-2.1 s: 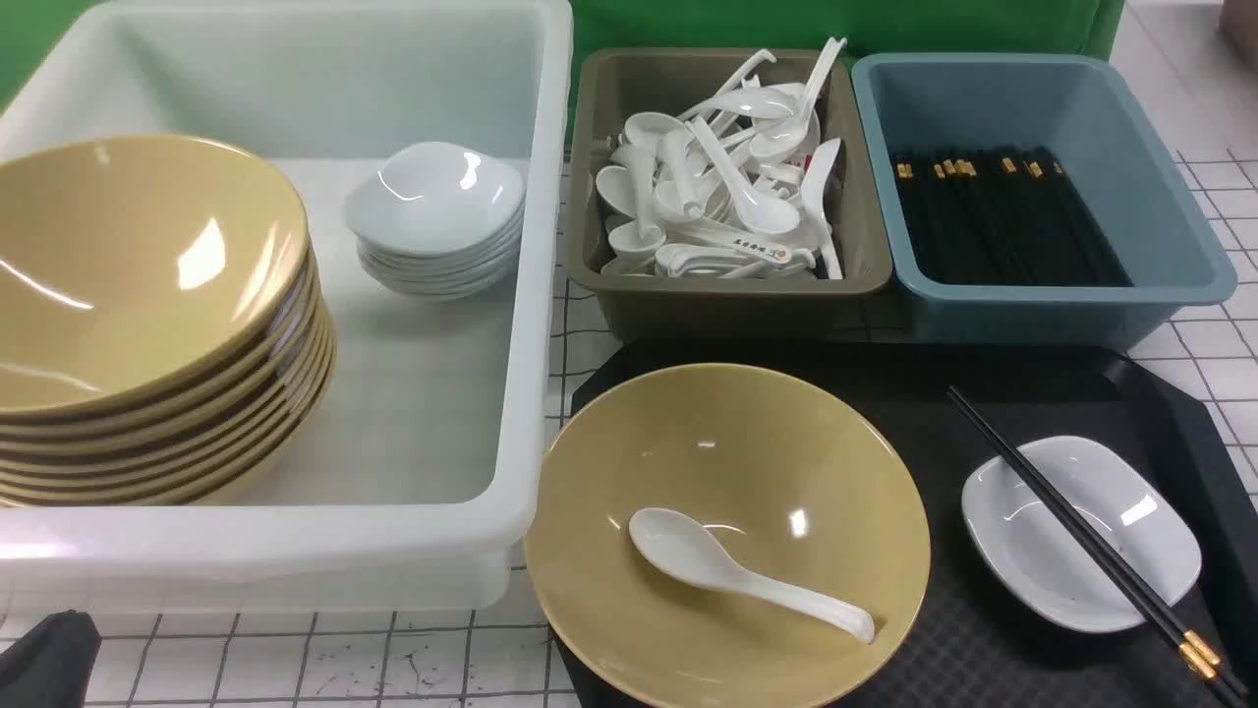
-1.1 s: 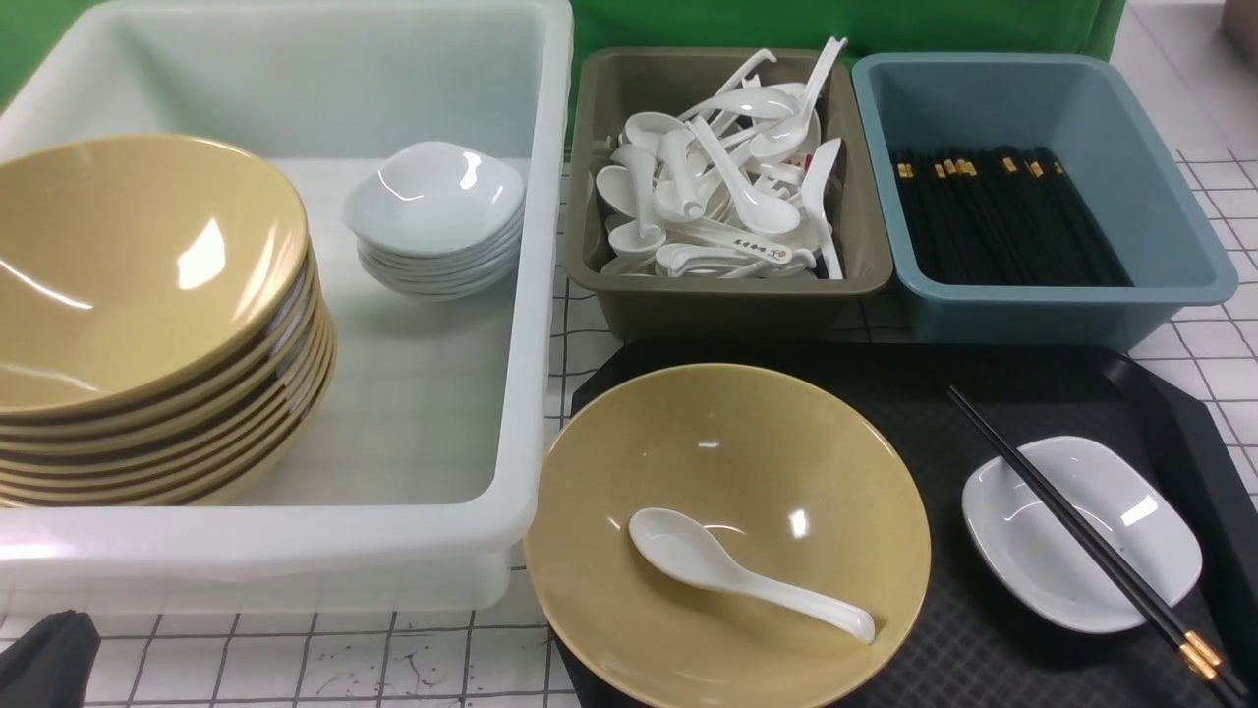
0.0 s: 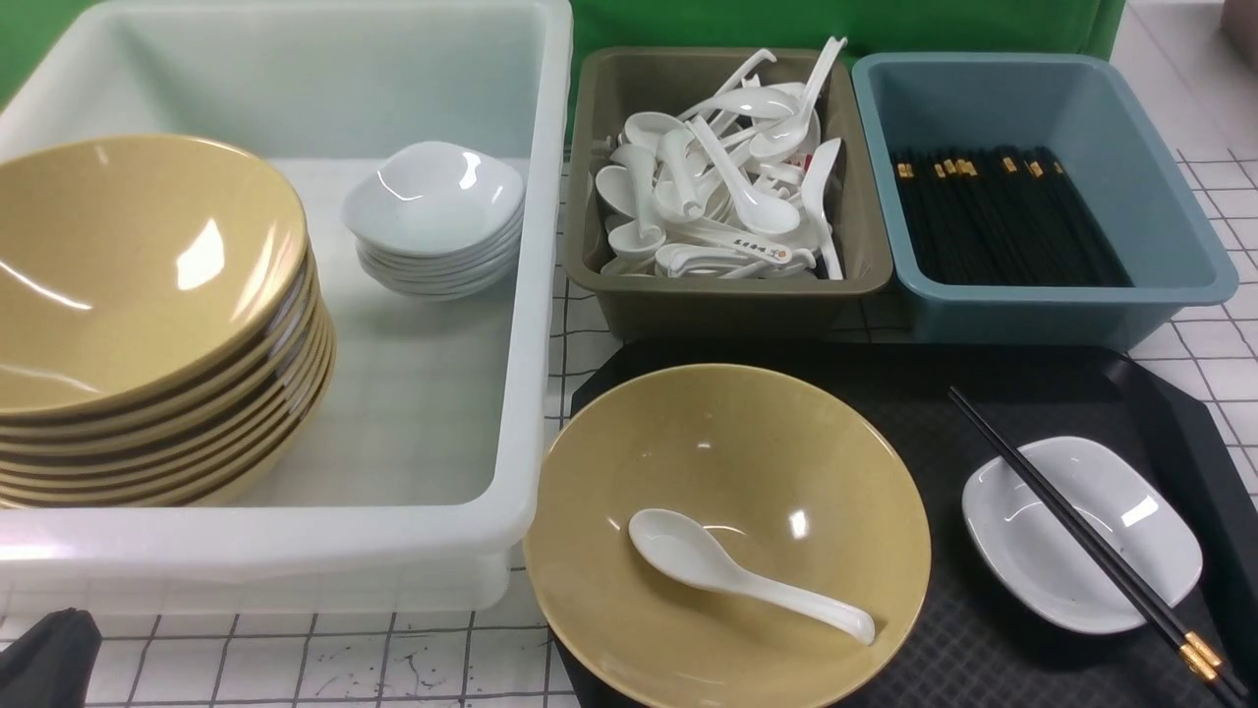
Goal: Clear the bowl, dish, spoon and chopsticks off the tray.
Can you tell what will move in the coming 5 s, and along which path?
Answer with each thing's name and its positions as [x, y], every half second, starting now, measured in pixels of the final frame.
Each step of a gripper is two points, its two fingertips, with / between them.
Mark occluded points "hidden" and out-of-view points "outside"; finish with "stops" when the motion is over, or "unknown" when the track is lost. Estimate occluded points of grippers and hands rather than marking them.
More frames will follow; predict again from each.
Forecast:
black chopsticks with gold bands: [1101, 549] [1101, 549] [1101, 549] [1101, 549] [1101, 549] [1101, 549] [1111, 549] [1128, 549] [1097, 212] [1008, 146] [1015, 215]
robot's left gripper: [77, 633]/[77, 633] [139, 599]/[139, 599] [143, 578]/[143, 578] [61, 421]/[61, 421] [222, 431]/[222, 431] [622, 431]/[622, 431] [653, 473]/[653, 473] [671, 442]/[671, 442] [723, 189]/[723, 189] [758, 99]/[758, 99] [714, 123]/[714, 123]
robot's right gripper: outside outside outside outside outside [1118, 558]/[1185, 523] [1066, 568]/[1128, 530] [1111, 572]/[1131, 560] [1074, 244]/[1098, 234] [977, 109]/[999, 107] [960, 192]/[1017, 182]

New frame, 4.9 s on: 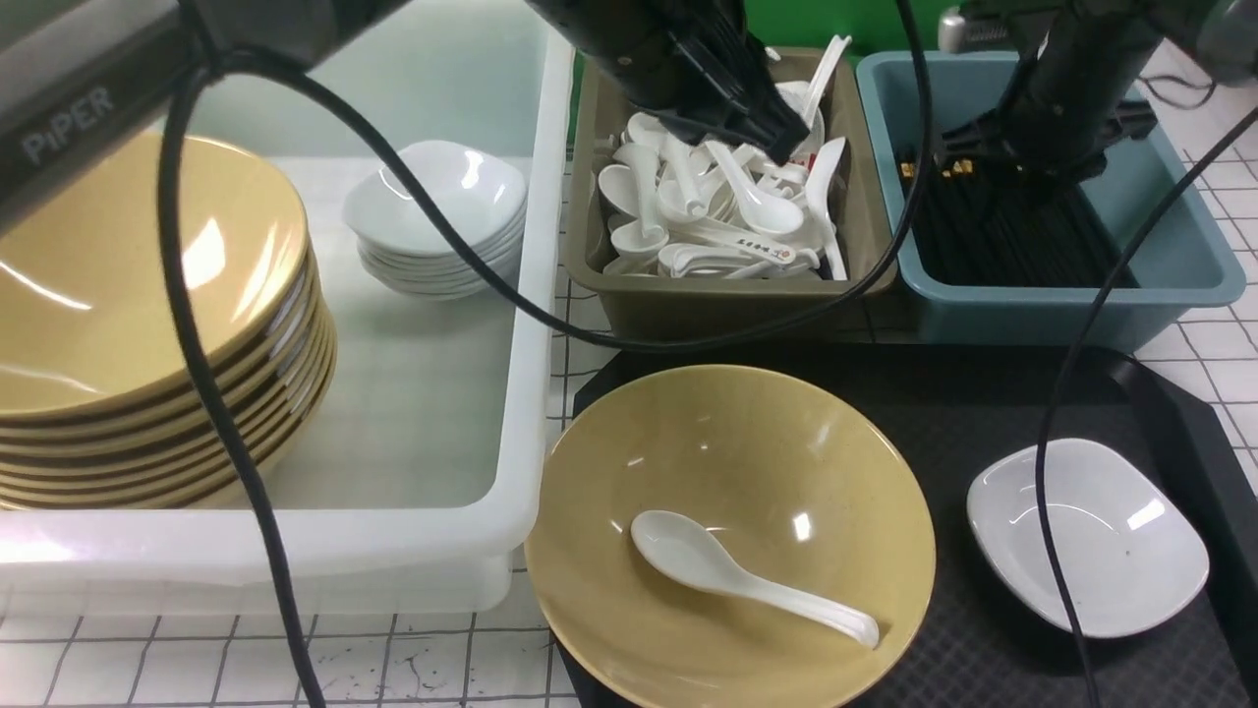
tan bowl: [727, 535] [727, 535] [727, 535] [727, 535] [727, 535] [727, 535] [727, 535] [727, 535] [753, 530] [772, 451] [535, 142]
white soup spoon: [743, 572] [743, 572] [743, 572] [743, 576] [751, 271] [741, 189] [733, 183] [729, 189] [729, 189] [729, 189] hidden
robot's left gripper: [737, 124]/[737, 124] [452, 211]/[452, 211] [438, 462]/[438, 462] [452, 456]/[452, 456] [413, 177]/[413, 177] [518, 200]/[518, 200] [629, 264]/[629, 265] [677, 342]/[712, 386] [677, 433]/[709, 471] [699, 362]/[701, 364] outside
robot's right gripper: [973, 208]/[1022, 201] [851, 248]/[913, 217] [744, 596]/[767, 520] [755, 637]/[767, 588] [743, 314]/[756, 292] [728, 143]/[761, 126] [795, 87]/[840, 56] [985, 192]/[989, 188] [999, 269]/[1003, 264] [1003, 241]/[1008, 236] [883, 40]/[889, 31]

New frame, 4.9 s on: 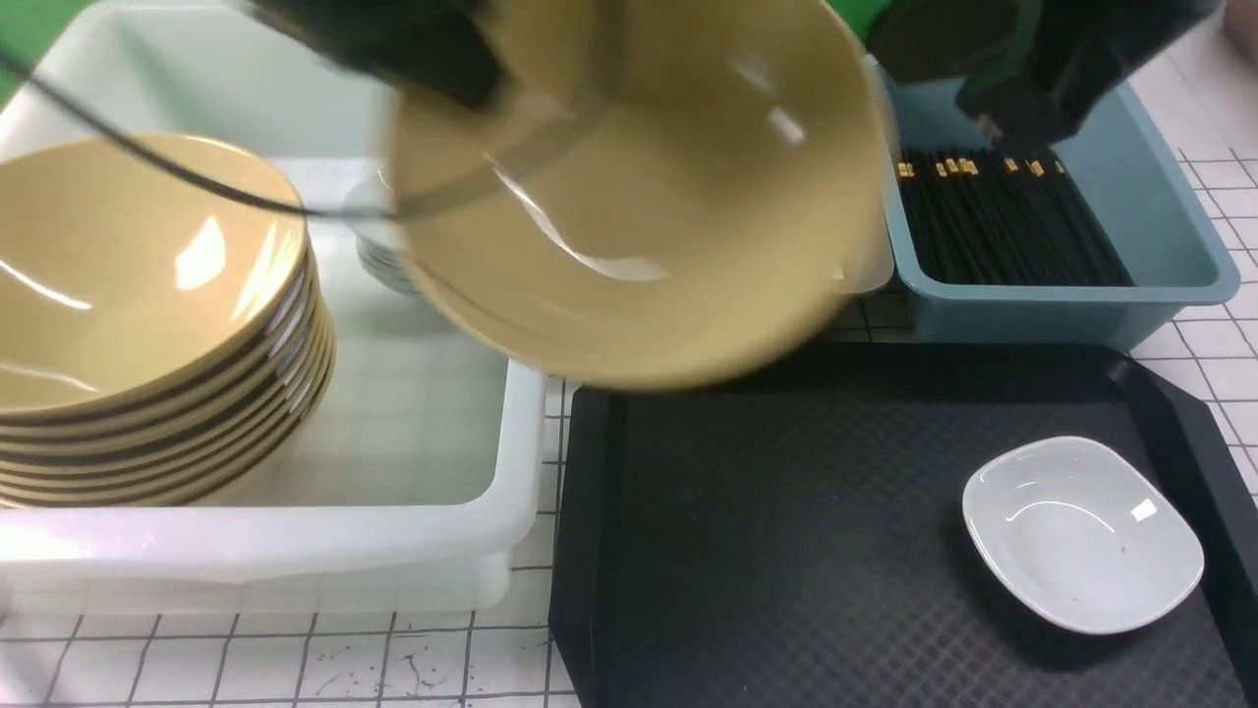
tan bowl: [639, 171] [118, 24] [108, 256] [94, 262] stops
small white dish: [1083, 535] [1083, 535] [1083, 535] [1083, 535] [1083, 535] [1083, 535] [1085, 538] [899, 361] [586, 62] [381, 51] [426, 128]
robot's left gripper: [493, 94]/[495, 94] outside outside outside [442, 189]/[531, 210] [882, 421]/[958, 461] [974, 480]/[1042, 511] [972, 439]/[974, 440] outside [311, 7]/[313, 7] [389, 117]/[391, 118]
robot's right gripper: [890, 62]/[896, 53] [861, 60]/[867, 51] [828, 45]/[834, 35] [810, 114]/[816, 104] [1029, 263]/[1035, 256] outside outside outside [954, 185]/[960, 177] [719, 141]/[725, 132] [705, 155]/[711, 145]

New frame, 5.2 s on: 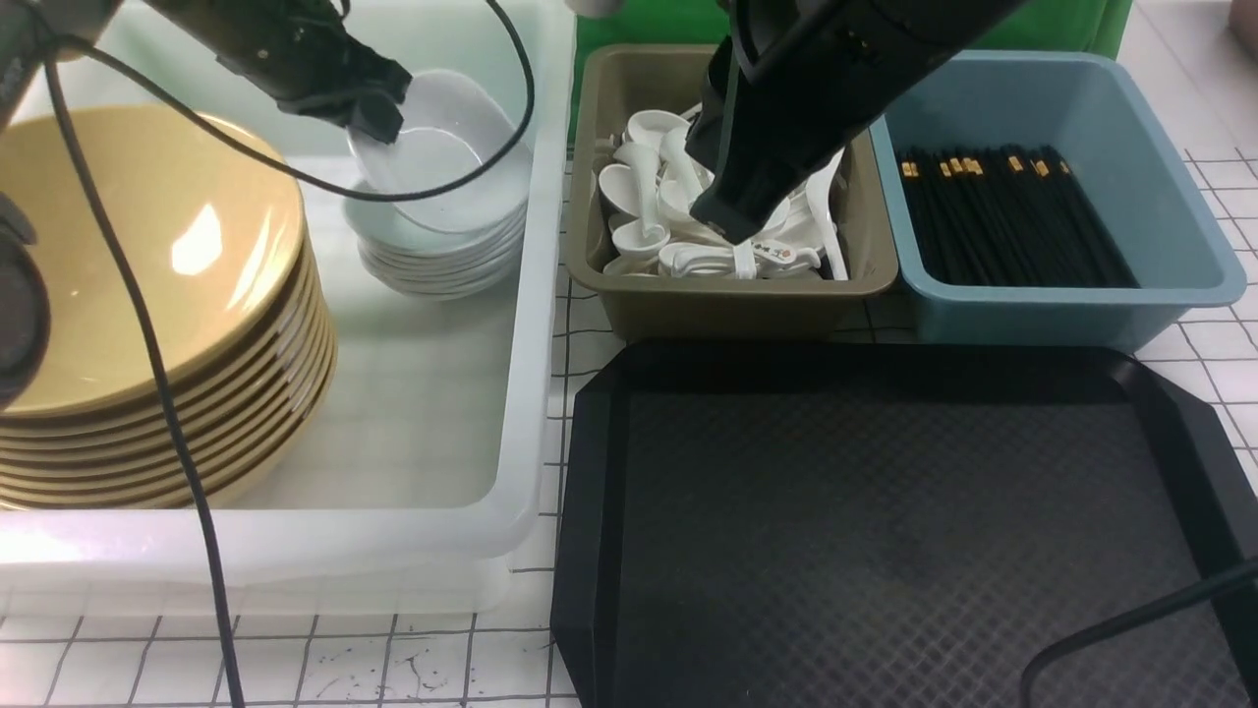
small white dish: [440, 153] [436, 186] stops
robot's left gripper: [387, 124]/[396, 126] [340, 24]/[405, 40] outside [31, 162]/[32, 163] outside outside outside outside outside outside outside
robot's right gripper: [707, 156]/[713, 146] [778, 153]/[786, 141] [1002, 217]/[1014, 201] [1161, 279]/[1176, 260] outside outside outside outside outside stops

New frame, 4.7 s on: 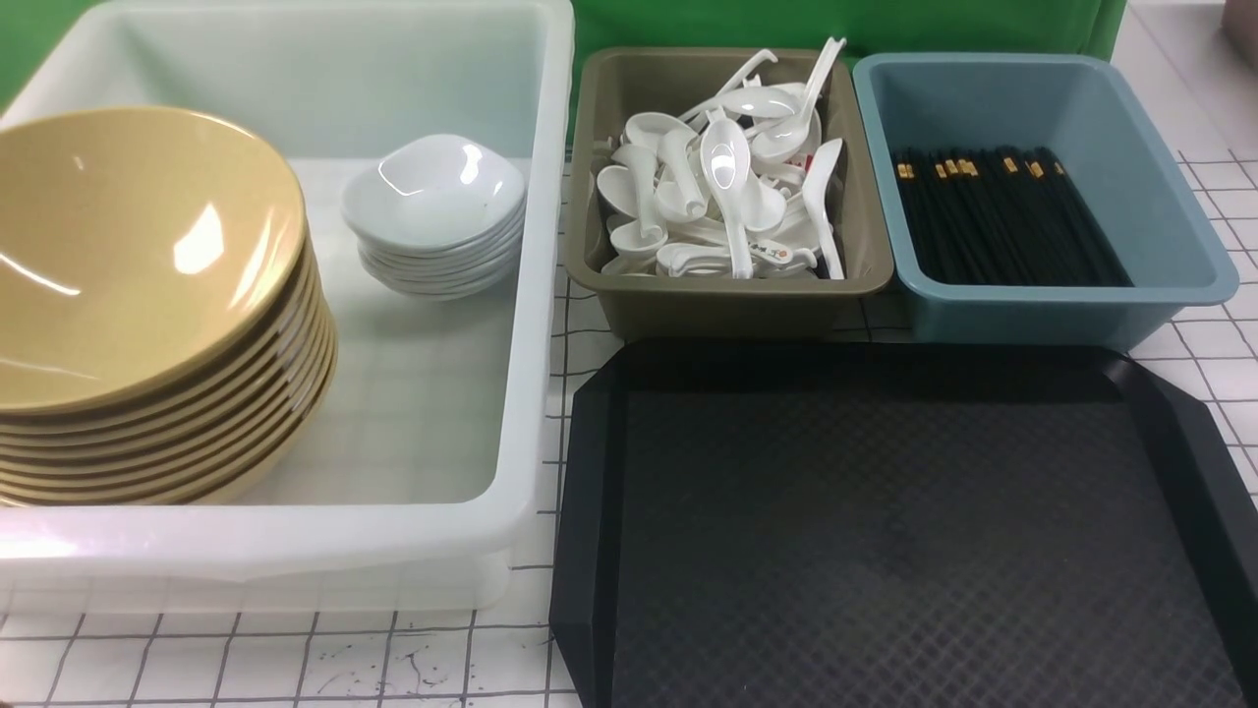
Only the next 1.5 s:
robot's left gripper: outside [0, 563]/[2, 563] [80, 634]/[82, 634] [73, 634]/[75, 634]

